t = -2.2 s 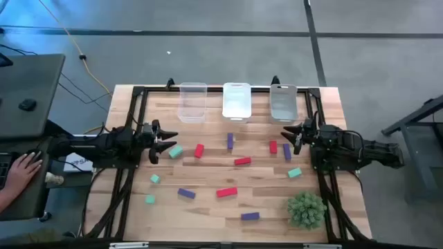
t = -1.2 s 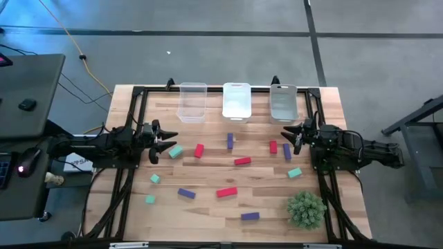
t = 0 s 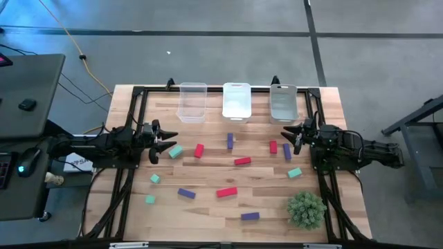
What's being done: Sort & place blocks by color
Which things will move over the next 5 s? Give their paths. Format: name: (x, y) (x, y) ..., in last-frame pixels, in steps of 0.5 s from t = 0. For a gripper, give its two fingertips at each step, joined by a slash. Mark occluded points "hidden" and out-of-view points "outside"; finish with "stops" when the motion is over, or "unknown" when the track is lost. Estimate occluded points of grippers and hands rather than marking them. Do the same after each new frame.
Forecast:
robot's left gripper: (177, 138)/(177, 143) (177, 138)/(177, 143) (177, 137)/(177, 142) (177, 134)/(177, 139) (172, 125)/(173, 130) (170, 117)/(172, 122) (169, 120)/(173, 126) (171, 137)/(176, 142) (171, 147)/(177, 152) (172, 149)/(177, 155) (173, 150)/(177, 155)

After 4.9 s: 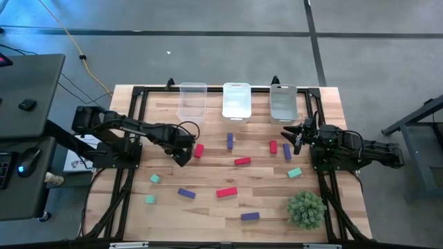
teal rectangular block: hidden hidden hidden (197, 132) (194, 110) (191, 89) (193, 85) hidden hidden hidden hidden
robot's left gripper: (173, 150)/(178, 155) (177, 153)/(178, 154) (183, 154)/(183, 154) (202, 132)/(202, 132) (201, 106)/(201, 106) (193, 86)/(193, 86) (194, 93)/(194, 93) (194, 101)/(194, 101) (195, 105)/(195, 105) (194, 104)/(196, 106) (193, 98)/(196, 101)

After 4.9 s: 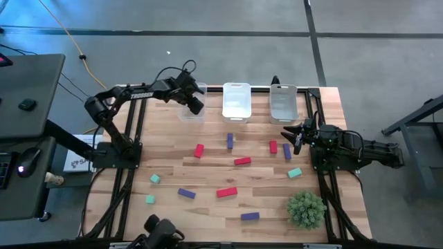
robot's left gripper: (193, 100)/(196, 103) (194, 91)/(197, 93) (202, 92)/(204, 93) (211, 108)/(213, 109) (214, 120)/(215, 122) (213, 113)/(214, 115) (210, 110)/(212, 114) (206, 114)/(208, 118) stops
robot's right gripper: (281, 133)/(283, 128) (281, 133)/(283, 128) (281, 133)/(283, 128) (280, 131)/(282, 126) (284, 124)/(286, 119) (288, 116)/(291, 111) (273, 133)/(280, 131) (269, 144)/(277, 145) (270, 149)/(279, 149) (269, 152)/(278, 151) (269, 151)/(275, 151)

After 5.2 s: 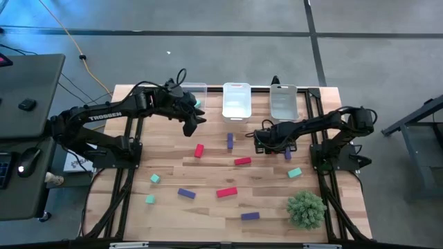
robot's right gripper: (270, 151)/(274, 151) (258, 143)/(263, 142) (255, 116)/(259, 114) (273, 100)/(278, 98) (283, 93)/(288, 91) (280, 105)/(285, 103) (280, 110)/(284, 109) (279, 114)/(283, 113) (279, 113)/(284, 113) (278, 114)/(285, 113) (277, 109)/(284, 108)

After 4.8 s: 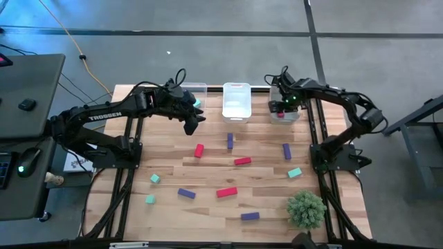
blue rectangular block: (186, 193) (186, 193) (186, 193) (186, 193) (186, 193) (186, 193) hidden hidden hidden hidden (204, 178)
robot's left gripper: (203, 115)/(205, 119) (199, 123)/(201, 128) (192, 147)/(192, 153) (186, 165)/(184, 172) (181, 180)/(179, 187) (180, 189)/(178, 196) (182, 190)/(181, 197) (184, 188)/(183, 193) (184, 190)/(184, 190) (188, 191)/(188, 191) (198, 181)/(198, 181)
robot's right gripper: (277, 112)/(284, 112) (275, 104)/(281, 104) (268, 107)/(273, 107) (265, 111)/(271, 111) (264, 113)/(269, 112) (263, 112)/(268, 111) (263, 112)/(268, 111) (263, 112)/(268, 111) (263, 112)/(268, 111) (262, 114)/(267, 113) (256, 116)/(259, 115)

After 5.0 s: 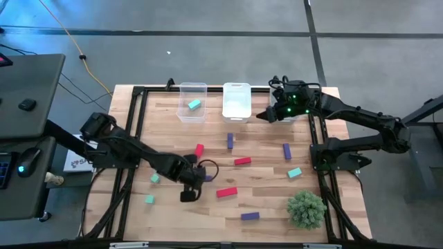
blue rectangular block: (204, 178) (218, 164) (224, 154) (227, 144) (228, 141) (228, 139) (229, 137) (230, 134) (232, 128) (240, 102) (244, 84)
robot's left gripper: (198, 181)/(198, 181) (212, 167)/(212, 167) (218, 156)/(218, 156) (221, 144)/(221, 144) (221, 142)/(221, 142) (221, 141)/(221, 141) (221, 140)/(221, 140) (221, 138)/(221, 139) (221, 132)/(221, 137) (218, 119)/(220, 125) (216, 113)/(219, 119)
robot's right gripper: (256, 116)/(259, 115) (255, 117)/(259, 117) (252, 127)/(256, 127) (242, 134)/(245, 135) (234, 138)/(238, 139) (229, 140)/(233, 141) (229, 138)/(231, 139) (230, 136)/(231, 136) (234, 127)/(235, 127) (243, 102)/(244, 101) (246, 84)/(248, 83)

